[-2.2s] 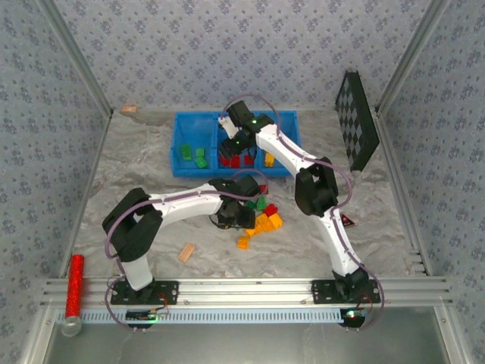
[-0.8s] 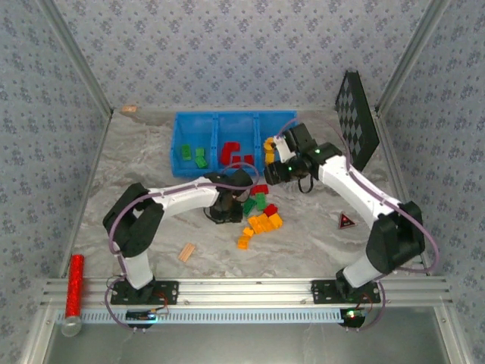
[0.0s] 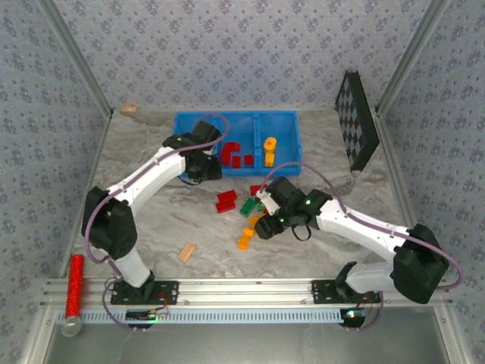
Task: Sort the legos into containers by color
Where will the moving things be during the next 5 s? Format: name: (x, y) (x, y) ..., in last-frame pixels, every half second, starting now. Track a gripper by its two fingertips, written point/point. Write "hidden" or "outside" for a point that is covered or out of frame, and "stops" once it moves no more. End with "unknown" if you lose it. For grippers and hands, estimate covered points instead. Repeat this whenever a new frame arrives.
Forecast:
orange lego brick: hidden hidden hidden (276, 221) (277, 221) (286, 214) hidden hidden hidden hidden (268, 152)
robot's left gripper: (209, 177)/(216, 176) (198, 153)/(205, 152) (196, 150)/(203, 149) (196, 150)/(203, 148) (193, 150)/(204, 148) (190, 154)/(203, 151) (193, 172)/(207, 172) (209, 194)/(222, 198) (217, 199)/(230, 206) (217, 205)/(229, 212) (220, 208)/(226, 213)
robot's right gripper: (259, 230)/(271, 222) (272, 220)/(286, 215) (272, 220)/(286, 216) (271, 219)/(284, 216) (273, 221)/(283, 219) (280, 214)/(288, 213) (280, 164)/(287, 163) (270, 150)/(277, 148) (267, 147)/(277, 145) (267, 148)/(277, 146) (274, 147)/(286, 145)

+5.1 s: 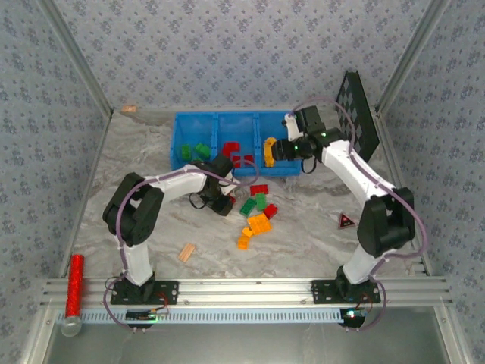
red lego brick: (227, 203) (226, 166) (225, 128) hidden hidden hidden (240, 154) stops
robot's left gripper: (220, 209)/(226, 213) (227, 202)/(232, 205) (223, 138)/(229, 138) (224, 138)/(231, 139) (233, 155)/(239, 157) (230, 154)/(240, 157) (233, 153)/(247, 157) (232, 136)/(247, 139) (209, 165)/(228, 169) (200, 195)/(219, 200) (207, 198)/(225, 203)
robot's right gripper: (275, 153)/(287, 152) (259, 208)/(274, 209) (249, 226)/(266, 230) (231, 235)/(251, 237) (229, 241)/(248, 243) (234, 244)/(245, 245) (239, 243)/(246, 243) (263, 215)/(271, 215) (279, 165)/(287, 165) (272, 155)/(279, 155) (271, 154)/(282, 153)

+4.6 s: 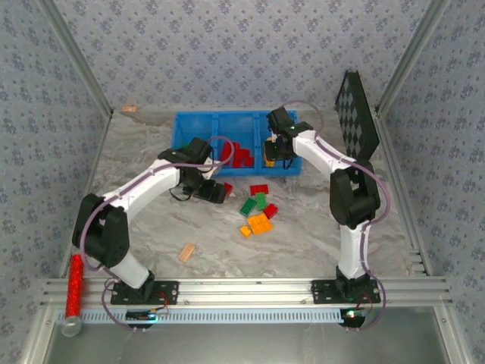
red lego brick: (224, 192) (224, 192) (224, 192) (224, 192) (224, 190) (229, 179) (231, 170) (233, 161) stops
robot's left gripper: (202, 195)/(220, 199) (207, 197)/(225, 202) (213, 191)/(230, 196) (218, 194)/(231, 198) (221, 195)/(227, 197) (229, 175)/(235, 176) (241, 150)/(247, 152) (235, 153)/(244, 155) (235, 146)/(249, 149) (234, 137)/(250, 140) (231, 139)/(247, 142)
robot's right gripper: (272, 156)/(279, 155) (271, 154)/(282, 153) (269, 153)/(285, 152) (269, 156)/(286, 155) (252, 220)/(267, 209) (248, 234)/(257, 217) (244, 239)/(252, 220) (240, 235)/(249, 217) (241, 235)/(247, 220) (243, 232)/(246, 225) (239, 224)/(243, 218)

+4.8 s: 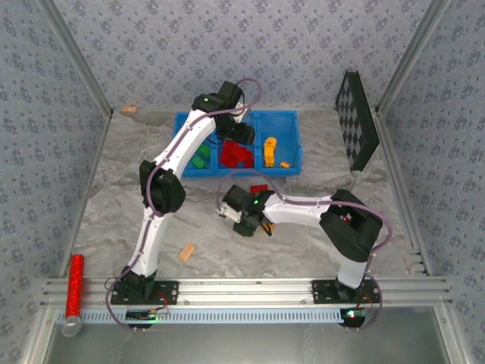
robot's left gripper: (233, 139)/(249, 142) (229, 139)/(245, 143) (229, 141)/(245, 144) (226, 141)/(243, 144) (220, 141)/(237, 145) (208, 159)/(226, 164) (225, 192)/(240, 204) (236, 200)/(249, 213) (241, 204)/(250, 213) (242, 205)/(247, 210) (211, 152)/(218, 155)
robot's right gripper: (242, 228)/(245, 223) (237, 225)/(243, 216) (231, 231)/(238, 219) (235, 230)/(239, 223) (240, 212)/(244, 206) (275, 168)/(281, 164) (275, 152)/(281, 149) (273, 155)/(282, 151) (274, 150)/(287, 145) (284, 171)/(298, 169) (280, 199)/(296, 204)

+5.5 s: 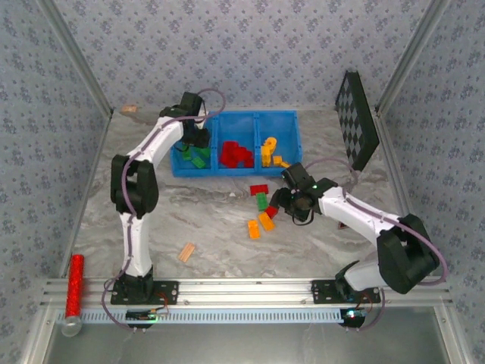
small red lego brick: (271, 211) (271, 211) (271, 212) (270, 213) (282, 208) (257, 140) (236, 149) (236, 155) hidden (237, 158) (237, 158)
robot's left gripper: (197, 142)/(204, 144) (196, 150)/(205, 151) (192, 149)/(206, 150) (189, 141)/(203, 142) (182, 148)/(198, 149) (179, 174)/(195, 173) (189, 201)/(205, 198) (201, 207)/(219, 205) (236, 196)/(254, 198) (252, 199)/(269, 202) (255, 201)/(266, 204)
robot's right gripper: (275, 205)/(292, 213) (269, 204)/(285, 213) (267, 206)/(280, 213) (268, 207)/(275, 210) (279, 202)/(286, 204) (252, 135)/(259, 135) (229, 142)/(236, 140) (227, 148)/(240, 143) (243, 132)/(264, 125) (301, 173)/(328, 174) (312, 220)/(333, 230)

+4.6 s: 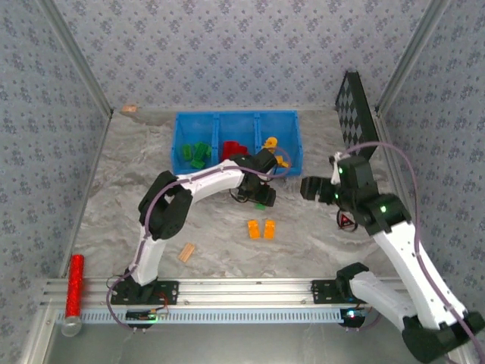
orange lego brick: (269, 229) (269, 229) (269, 229) (269, 229) (269, 229) (269, 229) (272, 228) (286, 220) (299, 207) (299, 169) (287, 148)
green lego brick: (261, 200) (259, 201) (254, 195) hidden hidden hidden hidden hidden hidden (196, 143) (196, 143)
robot's left gripper: (251, 199)/(268, 203) (255, 201)/(264, 203) (251, 193)/(258, 195) (210, 150)/(217, 151) (194, 152)/(201, 152) (189, 152)/(203, 152) (187, 147)/(201, 147) (186, 153)/(202, 152) (187, 170)/(204, 171) (208, 183)/(225, 186) (228, 192)/(246, 194)
robot's right gripper: (305, 184)/(332, 186) (311, 222)/(331, 233) (297, 226)/(318, 235) (273, 225)/(295, 229) (268, 220)/(290, 226) (266, 219)/(283, 224) (264, 223)/(277, 226) (276, 222)/(283, 223) (296, 204)/(304, 205) (297, 157)/(305, 157) (280, 137)/(287, 136)

